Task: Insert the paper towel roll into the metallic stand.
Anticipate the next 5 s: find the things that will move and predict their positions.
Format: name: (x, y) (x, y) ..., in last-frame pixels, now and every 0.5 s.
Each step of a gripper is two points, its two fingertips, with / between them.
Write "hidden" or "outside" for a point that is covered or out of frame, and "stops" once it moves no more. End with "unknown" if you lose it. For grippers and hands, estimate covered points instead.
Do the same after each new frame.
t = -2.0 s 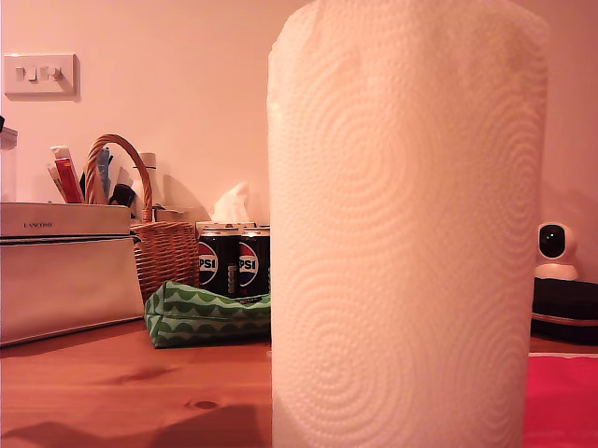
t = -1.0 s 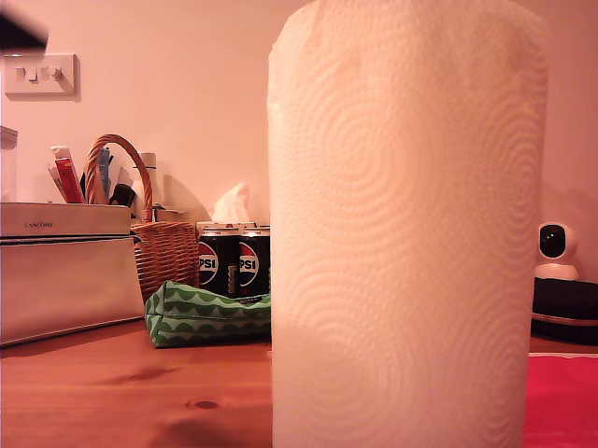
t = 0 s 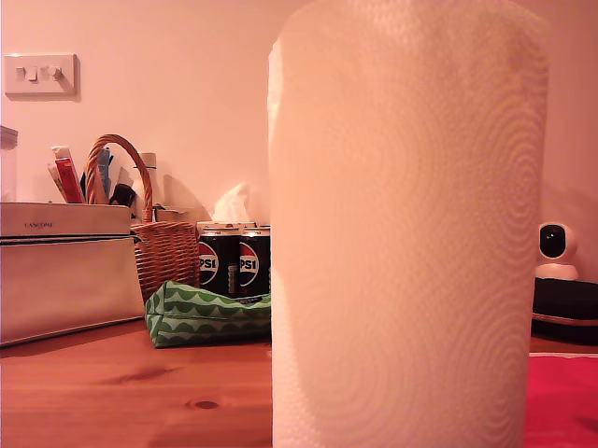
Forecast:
white paper towel roll: (404, 245) (404, 245) (404, 245) (404, 245) (406, 245) (403, 248) (361, 244) (296, 215) (261, 178) (246, 160) (236, 153)
left gripper: outside outside outside outside (370, 30)/(330, 29) (375, 57)/(344, 52) (338, 57)/(321, 51) (283, 30)/(274, 25) (254, 5)/(247, 2) (240, 3)/(234, 1) (236, 8)/(230, 4)
right gripper: outside outside outside outside outside outside outside outside (536, 132)/(548, 140) (503, 199)/(512, 204) (444, 266)/(454, 268)

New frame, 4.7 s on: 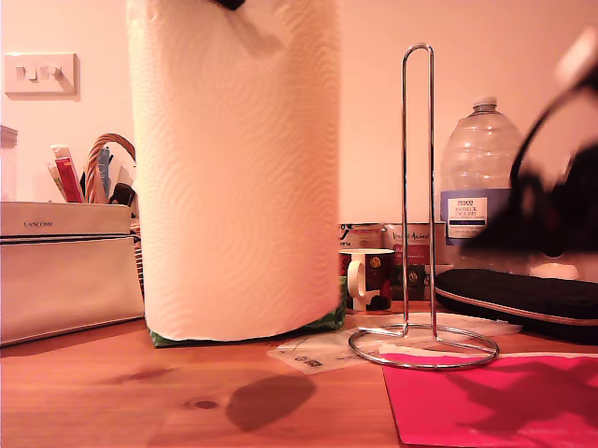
white paper towel roll: (237, 154) (236, 153) (235, 152) (237, 149) (227, 149) (215, 106) (204, 63) (189, 17) (176, 9) (188, 9) (207, 7)
metal wire stand: (420, 238) (420, 238) (420, 238) (420, 238) (423, 231) (416, 210) (409, 189) (394, 186) (400, 220) (405, 226) (409, 222)
right gripper: (462, 245)/(471, 249) (432, 280)/(443, 280) (407, 309)/(419, 307) (398, 318)/(413, 314) (404, 329)/(411, 324) (403, 314)/(410, 309) (403, 300)/(409, 295) (409, 302)/(415, 297) (432, 329)/(437, 323) (441, 348)/(444, 339) (446, 362)/(448, 352)

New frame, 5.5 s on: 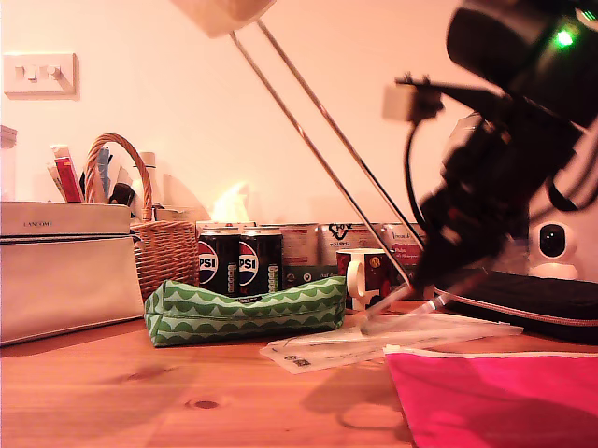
white paper towel roll: (217, 5) (194, 7) (195, 6) (196, 4) (197, 3) (201, 4) (204, 4) (206, 6) (207, 9) stops
metal wire stand: (366, 189) (376, 217) (377, 198) (378, 179) (381, 167) (391, 172) (400, 176) (412, 183) (426, 192) (439, 201) (444, 209)
right gripper: (412, 285)/(418, 279) (434, 305)/(438, 300) (427, 290)/(432, 284) (421, 275)/(425, 269) (420, 267)/(423, 261) (430, 276)/(433, 270) (440, 286)/(444, 279) (458, 296)/(462, 290) (482, 308)/(486, 301) (506, 320)/(509, 313) (518, 320)/(521, 312)

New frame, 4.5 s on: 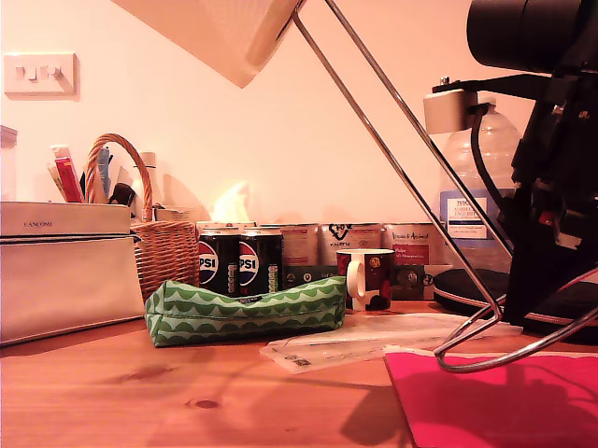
white paper towel roll: (207, 11) (204, 11) (201, 11) (198, 11) (194, 11) (191, 12) (187, 14) (184, 16) (189, 16) (199, 14) (205, 13)
metal wire stand: (439, 201) (444, 209) (450, 217) (455, 225) (460, 233) (464, 235) (462, 211) (460, 187) (455, 175) (447, 171) (438, 164)
right gripper: (506, 320)/(509, 313) (518, 320)/(521, 312) (529, 319)/(532, 312) (540, 318)/(543, 311) (551, 318)/(554, 311) (558, 313)/(562, 307) (551, 294)/(555, 287) (545, 274)/(548, 267) (537, 264)/(541, 257) (528, 260)/(533, 253) (520, 255)/(524, 249)

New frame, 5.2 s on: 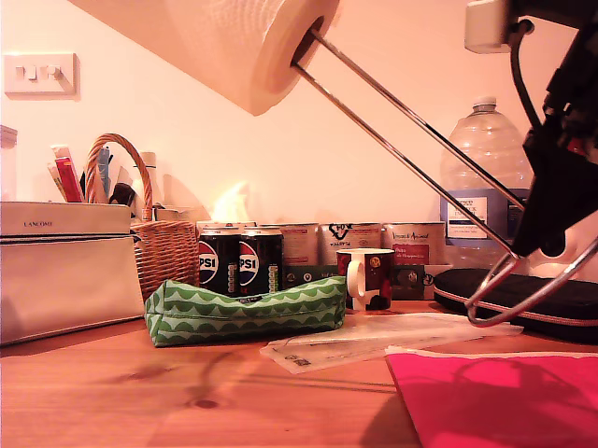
white paper towel roll: (206, 13) (222, 16) (229, 25) (228, 39) (228, 53) (227, 67) (219, 75) (222, 81) (229, 87) (234, 91) (232, 91)
metal wire stand: (434, 161) (406, 145) (376, 152) (345, 175) (314, 199) (284, 222) (269, 232) (269, 234) (272, 235) stops
right gripper: (516, 253)/(520, 246) (468, 230)/(473, 224) (428, 237)/(430, 231) (392, 265)/(390, 259) (356, 293)/(349, 286) (320, 321)/(309, 314) (291, 330)/(278, 323) (284, 336)/(272, 329) (284, 342)/(272, 336) (285, 347)/(272, 341) (296, 338)/(282, 333)

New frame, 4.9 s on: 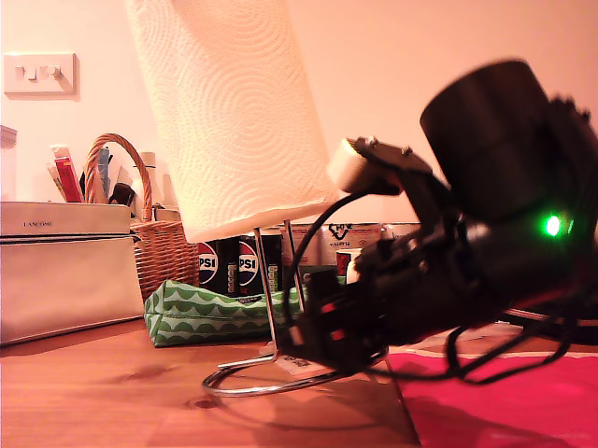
white paper towel roll: (232, 91) (233, 91) (237, 95) (255, 114) (269, 130) (278, 139) (299, 173) (315, 217) (314, 237) stops
metal wire stand: (274, 231) (278, 231) (284, 231) (291, 236) (297, 241) (300, 245) (303, 247) stops
left gripper: outside outside outside outside (278, 5)/(272, 2) (292, 13)/(283, 9) (295, 14)/(278, 15) (292, 12)/(269, 19) outside outside outside
right gripper: (292, 345)/(278, 340) (314, 308)/(298, 304) (350, 264)/(334, 261) (440, 191)/(435, 187) (498, 143)/(499, 137) (509, 133)/(506, 125) (513, 129)/(509, 120) (513, 128)/(509, 120) (503, 100)/(500, 92) (531, 75)/(530, 66) outside

